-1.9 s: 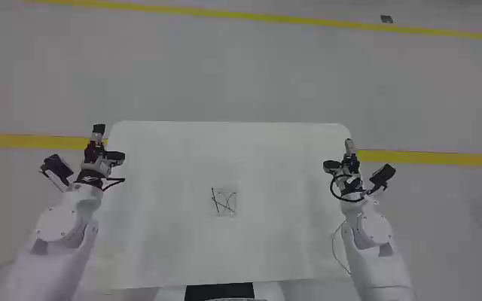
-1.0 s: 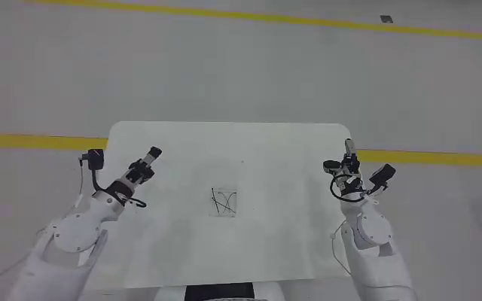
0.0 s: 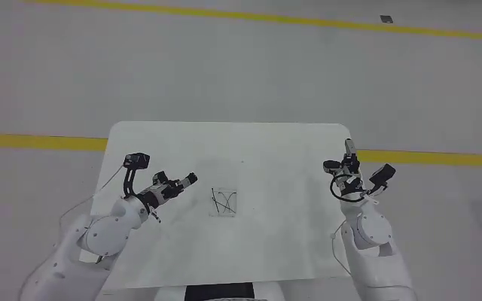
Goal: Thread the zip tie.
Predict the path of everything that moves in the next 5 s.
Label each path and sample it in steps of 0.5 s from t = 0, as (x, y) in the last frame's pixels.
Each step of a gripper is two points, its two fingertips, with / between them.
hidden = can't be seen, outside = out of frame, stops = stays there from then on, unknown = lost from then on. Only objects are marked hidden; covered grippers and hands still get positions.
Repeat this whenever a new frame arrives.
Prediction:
robot's left gripper: (164, 179)/(195, 177) (173, 182)/(208, 188) (180, 184)/(217, 196) (181, 185)/(219, 197) (181, 185)/(219, 197) (183, 186)/(221, 200) (196, 193)/(234, 209) (196, 193)/(234, 209) (200, 194)/(239, 212) (196, 193)/(235, 211) (205, 191)/(242, 212)

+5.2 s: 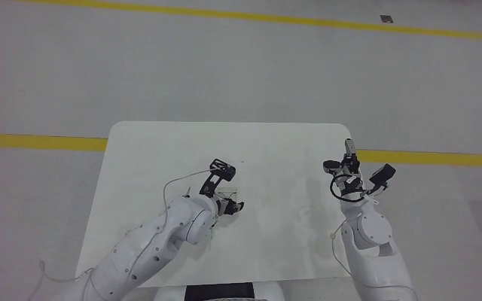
robot's left gripper: (206, 187)/(243, 206) (202, 185)/(240, 204) (195, 189)/(234, 207) (198, 191)/(236, 210) (203, 195)/(243, 211) (202, 191)/(242, 205) (215, 194)/(232, 200) (219, 198)/(226, 200) (221, 197)/(228, 200) (223, 197)/(232, 200) (225, 198)/(227, 199)

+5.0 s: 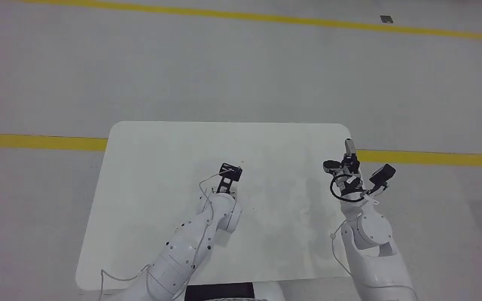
robot's left gripper: (225, 198)/(227, 199) (227, 197)/(228, 197) (226, 199)/(227, 199) (221, 200)/(222, 200) (221, 200)/(222, 200) (225, 199)/(226, 199) (226, 197)/(226, 197) (223, 197)/(223, 197) (222, 193)/(223, 193) stops

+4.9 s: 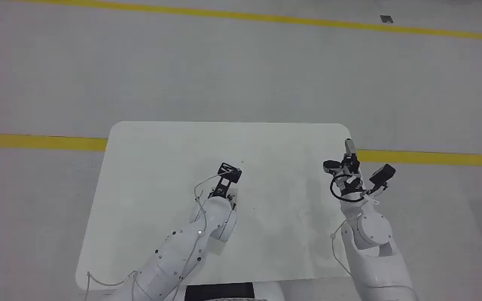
robot's left gripper: (219, 193)/(227, 197) (219, 194)/(230, 199) (221, 196)/(232, 201) (225, 198)/(226, 199) (227, 196)/(228, 197) (220, 196)/(232, 202) (221, 197)/(230, 201) (222, 198)/(229, 201) (227, 199)/(228, 199) stops

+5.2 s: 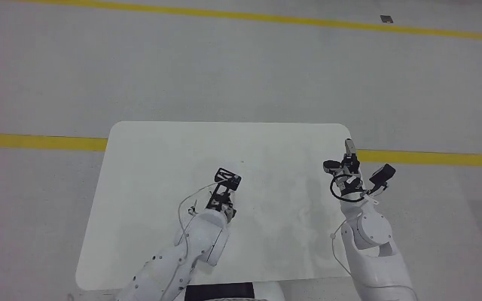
black zip tie: hidden hidden (211, 217) (206, 214) (197, 209) (189, 203) (185, 201) stops
robot's left gripper: (226, 199)/(226, 199) (217, 205)/(217, 205) (215, 216)/(215, 216) (213, 216)/(213, 216) (193, 195)/(193, 195) (187, 199)/(187, 199) stops
robot's right gripper: (350, 138)/(329, 162) (350, 138)/(329, 162) (350, 138)/(329, 162) (350, 138)/(329, 162) (350, 138)/(329, 162) (350, 138)/(329, 162) (327, 127)/(310, 151) (249, 135)/(254, 153) (233, 145)/(238, 162) (202, 157)/(205, 172) (202, 169)/(203, 184)

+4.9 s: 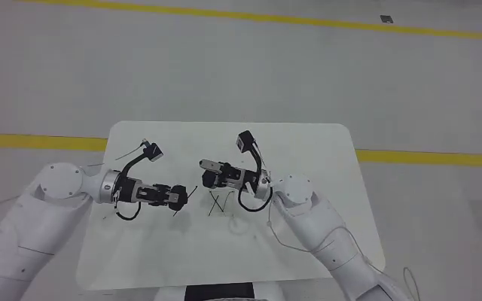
black zip tie: (185, 201) (185, 201) (185, 201) (185, 201) (185, 201) (185, 201) (185, 201) (185, 201) (187, 200) (193, 193) (195, 185)
robot's right gripper: (202, 162)/(204, 178) (205, 175)/(202, 189) (204, 173)/(199, 190) (200, 179)/(196, 195) (195, 181)/(194, 187) (197, 183)/(196, 186) (196, 187)/(195, 190) (194, 188)/(194, 188) (196, 187)/(195, 187) (202, 179)/(202, 180) (209, 168)/(208, 168)

